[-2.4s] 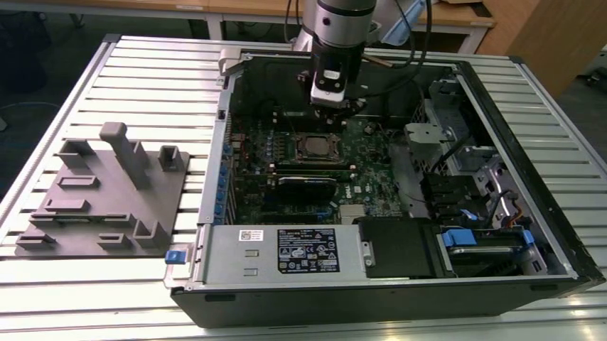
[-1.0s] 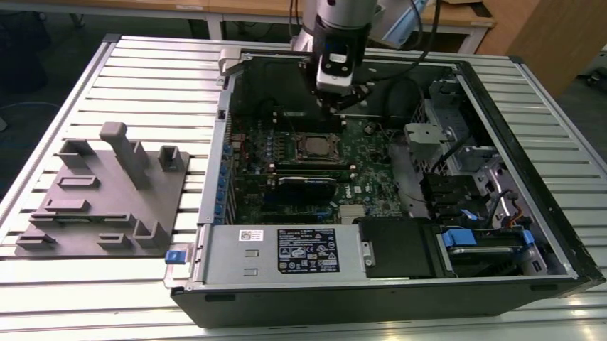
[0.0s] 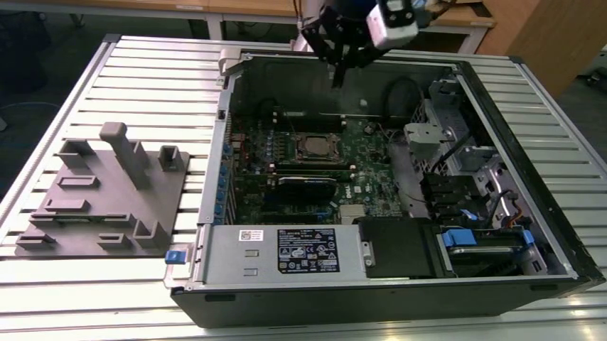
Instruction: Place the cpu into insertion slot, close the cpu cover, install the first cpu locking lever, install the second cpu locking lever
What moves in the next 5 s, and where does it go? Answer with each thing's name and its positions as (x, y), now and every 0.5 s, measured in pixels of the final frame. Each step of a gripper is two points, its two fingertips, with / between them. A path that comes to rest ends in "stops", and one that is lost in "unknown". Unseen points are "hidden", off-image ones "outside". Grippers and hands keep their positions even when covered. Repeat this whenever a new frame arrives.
gripper: (335, 94)/(335, 94) (337, 85)/(337, 85) (337, 84)/(337, 84) (337, 84)/(337, 84) (336, 85)/(336, 85) (332, 87)/(332, 87) (331, 91)/(330, 91) (330, 93)/(330, 93) (330, 96)/(330, 96) (327, 100)/(327, 100) (322, 101)/(322, 101)

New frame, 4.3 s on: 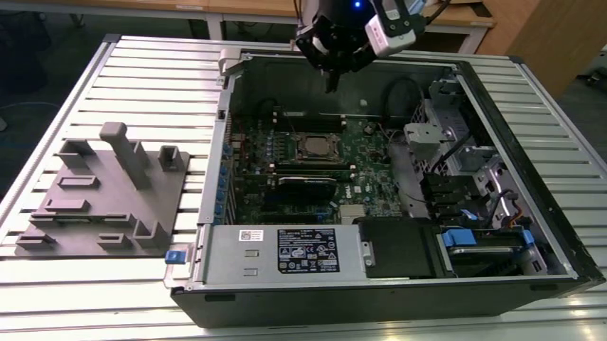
gripper: (329, 98)/(328, 98) (324, 100)/(324, 100) (320, 103)/(320, 103) (319, 107)/(319, 107) (315, 111)/(314, 111) (309, 114)/(309, 114) (304, 117)/(304, 117) stops

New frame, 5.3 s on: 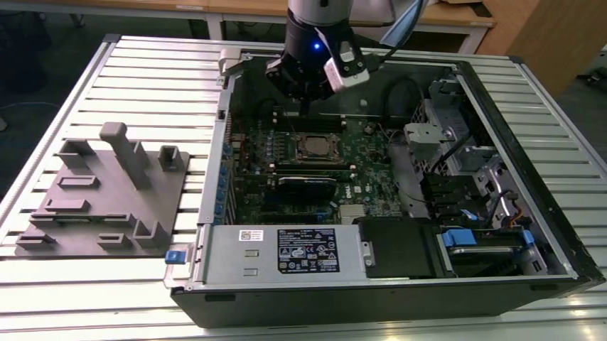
gripper: (302, 122)/(302, 122) (301, 123)/(301, 123) (299, 124)/(299, 124) (298, 127)/(298, 127) (297, 130)/(297, 130) (297, 131)/(296, 131) (297, 131)/(296, 131) (294, 131)/(294, 131) (291, 133)/(291, 133) (287, 134)/(287, 134) (284, 134)/(284, 134)

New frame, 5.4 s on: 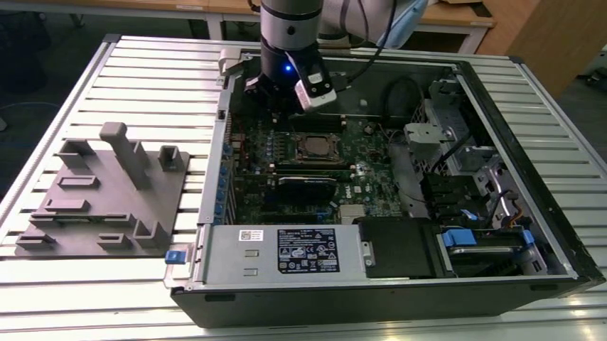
gripper: (283, 134)/(283, 134) (281, 132)/(281, 132) (281, 130)/(280, 130) (280, 130)/(280, 130) (280, 130)/(280, 129) (279, 129)/(279, 129) (279, 128)/(279, 128) (279, 126)/(279, 126) stops

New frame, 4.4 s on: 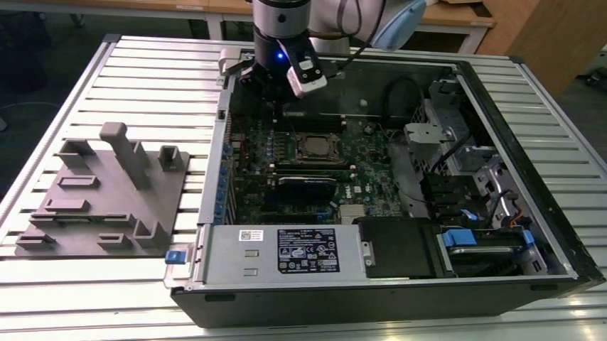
gripper: (278, 123)/(278, 123) (278, 122)/(278, 122) (278, 122)/(278, 122) (280, 122)/(280, 122) (281, 122)/(281, 122) (282, 121)/(282, 121) (283, 120)/(283, 120) (285, 120)/(284, 120) (287, 120)/(287, 120) (290, 120)/(290, 120) (293, 120)/(293, 120)

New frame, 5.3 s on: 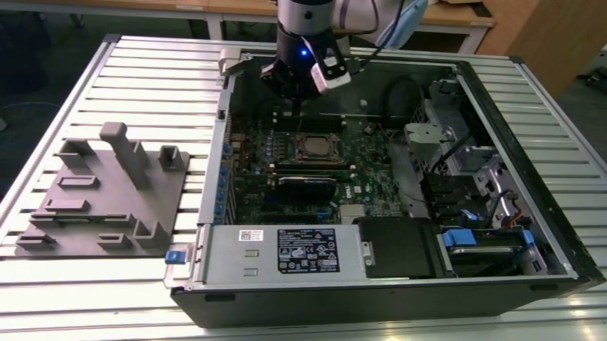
metal cpu locking lever: (301, 120) (306, 123) (312, 125) stops

